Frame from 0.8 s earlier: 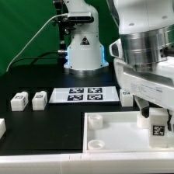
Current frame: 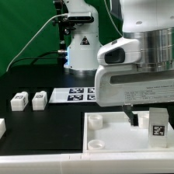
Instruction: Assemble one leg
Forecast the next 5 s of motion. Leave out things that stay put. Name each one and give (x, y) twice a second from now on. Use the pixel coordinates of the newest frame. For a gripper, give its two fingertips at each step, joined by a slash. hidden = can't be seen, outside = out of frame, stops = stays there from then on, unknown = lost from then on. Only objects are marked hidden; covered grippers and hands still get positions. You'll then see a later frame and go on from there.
gripper: (139, 125)/outside (149, 123)/(165, 125) (151, 122)/(160, 128) (157, 120)/(156, 128) (157, 117)/(157, 133) (151, 117)/(172, 131) (143, 121)/outside (152, 123)/(169, 126) (155, 122)/(165, 128) (160, 121)/(161, 129) (159, 118)/(162, 134)

